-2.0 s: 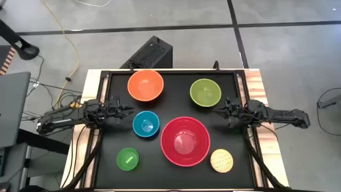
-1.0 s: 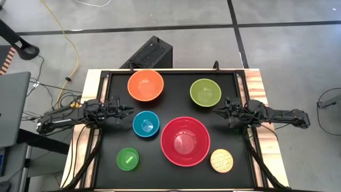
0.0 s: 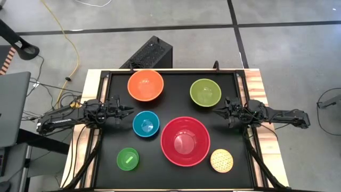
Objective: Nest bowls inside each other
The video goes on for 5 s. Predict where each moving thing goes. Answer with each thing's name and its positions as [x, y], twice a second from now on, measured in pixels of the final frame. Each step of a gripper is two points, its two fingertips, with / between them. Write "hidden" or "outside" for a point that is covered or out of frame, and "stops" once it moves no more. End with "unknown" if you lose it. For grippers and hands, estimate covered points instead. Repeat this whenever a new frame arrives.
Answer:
orange bowl: [145, 85] [145, 85] [145, 85] [145, 85] [145, 85] [146, 85] [149, 83] [160, 112] [176, 141] [183, 146] [185, 144]
left gripper: [134, 111]/[134, 108] [133, 110]/[133, 107] [132, 102]/[132, 98] [132, 88]/[131, 84] [135, 80]/[132, 77] [137, 82]/[133, 78] [137, 77]/[134, 75] [146, 100]/[145, 98] [165, 126]/[164, 124] [175, 130]/[174, 128] [177, 130]/[176, 127]

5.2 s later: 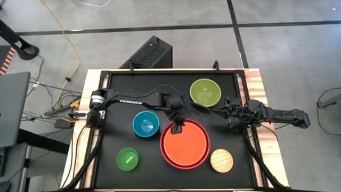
olive green bowl: [206, 93] [206, 93] [206, 93] [206, 93] [206, 93] [206, 93] [205, 92] [202, 93] [194, 98] [182, 95] [185, 122]
left gripper: [177, 130]/[176, 126] [167, 122]/[167, 118] [175, 106]/[174, 102] [183, 90]/[181, 86] [193, 92]/[190, 89] [193, 92]/[190, 89] [194, 93]/[190, 91] [193, 95]/[191, 93] [188, 92]/[186, 91] [174, 89]/[173, 87] [176, 115]/[175, 113]

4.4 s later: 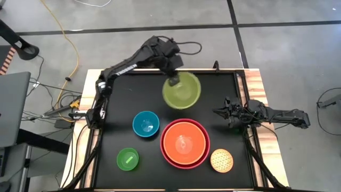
olive green bowl: [182, 90] [184, 117] [187, 143] [188, 142] [185, 143] stops
left gripper: [174, 84]/[173, 82] [176, 110]/[174, 108] [177, 136]/[176, 134] [178, 136]/[177, 134] [178, 139]/[175, 137] [178, 139]/[174, 134] [170, 131]/[168, 126] [153, 119]/[150, 115] [140, 114]/[137, 110] [140, 115]/[137, 110] [142, 118]/[140, 113]

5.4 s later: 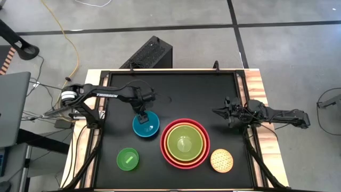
blue bowl: [146, 124] [147, 125] [155, 118] [176, 140] [184, 144] stops
left gripper: [143, 120]/[141, 115] [144, 120]/[143, 118] [149, 114]/[148, 111] [167, 134]/[166, 132] [178, 138]/[177, 135] [179, 138]/[177, 134] [174, 138]/[173, 133] [160, 140]/[158, 135] [133, 153]/[134, 148] [142, 156]/[143, 152] [160, 158]/[160, 153]

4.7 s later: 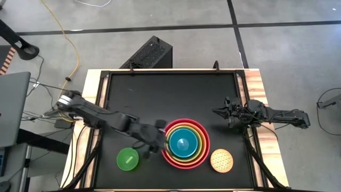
left gripper: [146, 158]/[146, 153] [170, 159]/[169, 154] [193, 160]/[192, 154] [200, 156]/[200, 151] [178, 146]/[178, 140] [146, 131]/[146, 125] [144, 129]/[145, 123] [143, 127]/[144, 121] stops
right gripper: [212, 110]/[212, 111] [212, 110]/[212, 111] [212, 110]/[212, 111] [212, 110]/[212, 111] [212, 110]/[212, 111] [212, 112]/[213, 113] [214, 121]/[216, 123] [216, 130]/[220, 133] [218, 140]/[223, 143] [220, 151]/[225, 154] [222, 161]/[228, 165]

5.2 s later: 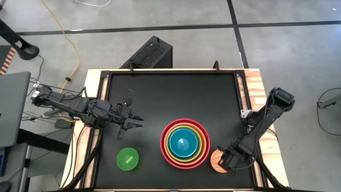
yellow patterned bowl: [222, 161] [221, 162] [225, 161] [207, 152] [189, 143] [185, 142] stops
left gripper: [143, 126]/[144, 120] [143, 126]/[144, 120] [143, 127]/[144, 121] [143, 127]/[144, 121] [143, 127]/[144, 121] [143, 127]/[144, 121] [143, 127]/[144, 121] [141, 130]/[142, 124] [134, 140]/[134, 135] [128, 150]/[126, 146] [123, 158]/[119, 155]
right gripper: [222, 164]/[228, 168] [223, 165]/[226, 167] [230, 159]/[232, 162] [211, 152]/[214, 154] [193, 144]/[195, 146] [188, 142]/[190, 145] [186, 142]/[192, 145] [190, 141]/[196, 144] [197, 142]/[202, 145] [205, 143]/[209, 146] [212, 138]/[216, 142]

